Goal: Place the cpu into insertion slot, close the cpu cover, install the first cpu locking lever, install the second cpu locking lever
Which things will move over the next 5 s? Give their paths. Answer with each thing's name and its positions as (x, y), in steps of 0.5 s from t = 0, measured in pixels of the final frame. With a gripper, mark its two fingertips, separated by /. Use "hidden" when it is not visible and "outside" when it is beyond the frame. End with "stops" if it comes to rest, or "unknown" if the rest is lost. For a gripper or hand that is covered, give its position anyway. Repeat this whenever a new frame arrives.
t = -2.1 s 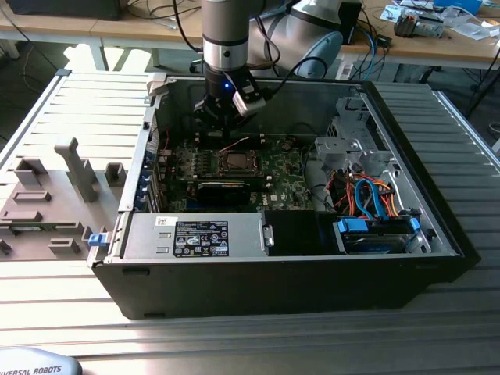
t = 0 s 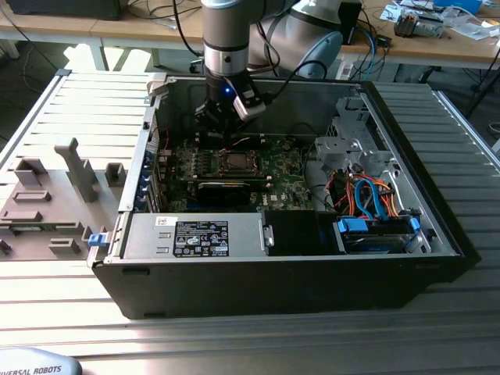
gripper: (227, 147)/(227, 147) (228, 148)/(228, 148) (230, 148)/(229, 148) (231, 149)/(231, 149) (232, 150)/(232, 150) (233, 150)/(233, 150) (234, 151)/(234, 151) (236, 152)/(235, 152) stops

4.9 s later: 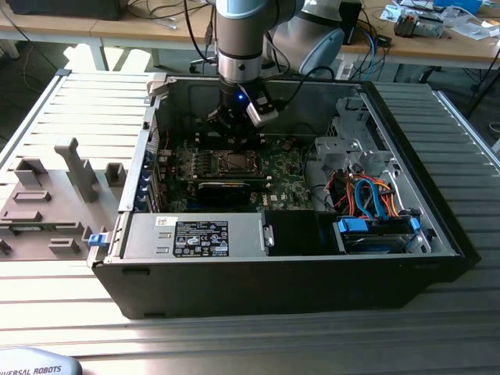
gripper: (238, 152)/(238, 152) (240, 152)/(240, 152) (243, 152)/(243, 152) (246, 152)/(245, 152) (247, 152)/(247, 152) (247, 150)/(247, 150) (247, 148)/(247, 148) (247, 150)/(247, 150) (248, 152)/(247, 152) stops

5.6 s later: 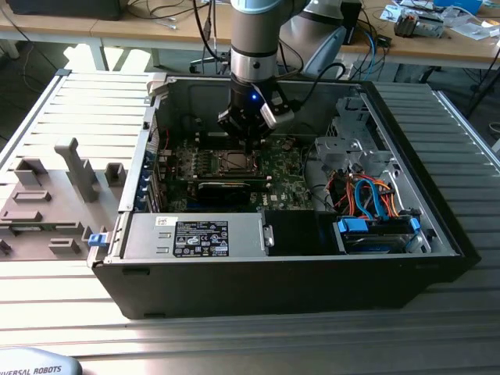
gripper: (248, 153)/(248, 153) (249, 155)/(248, 155) (249, 153)/(249, 154) (249, 152)/(249, 152) (249, 150)/(249, 150) (249, 149)/(249, 149) (249, 149)/(249, 149) (249, 149)/(249, 149) (249, 149)/(249, 149) (249, 144)/(249, 144) (249, 137)/(248, 137)

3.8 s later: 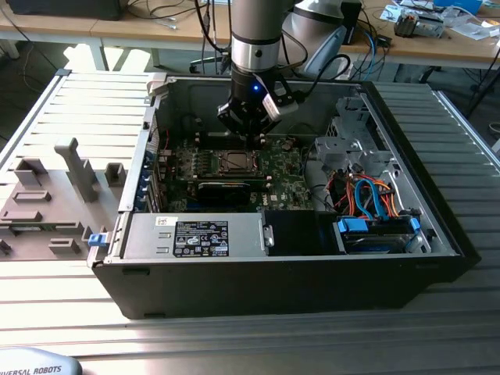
gripper: (249, 149)/(249, 149) (249, 147)/(249, 147) (249, 140)/(248, 140) stops

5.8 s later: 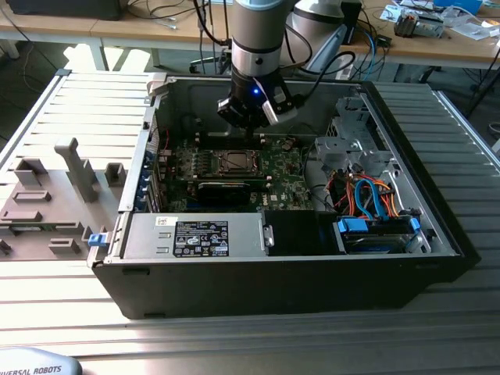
gripper: (249, 139)/(249, 139) (249, 140)/(249, 140) (249, 141)/(249, 141) (249, 142)/(249, 142) (249, 142)/(249, 142) (249, 143)/(249, 143) (250, 144)/(249, 144) (250, 144)/(249, 144) (250, 146)/(249, 146) stops

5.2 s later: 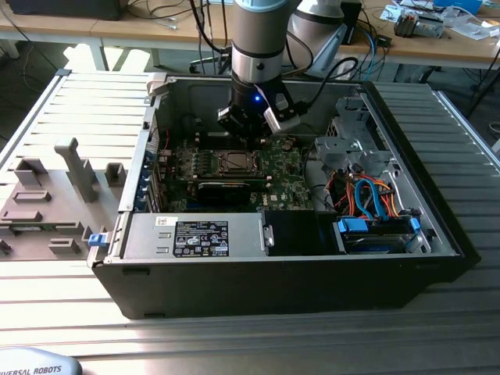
gripper: (250, 150)/(250, 150) (251, 154)/(250, 154) (251, 161)/(251, 161) (251, 164)/(251, 164) (251, 164)/(251, 164) stops

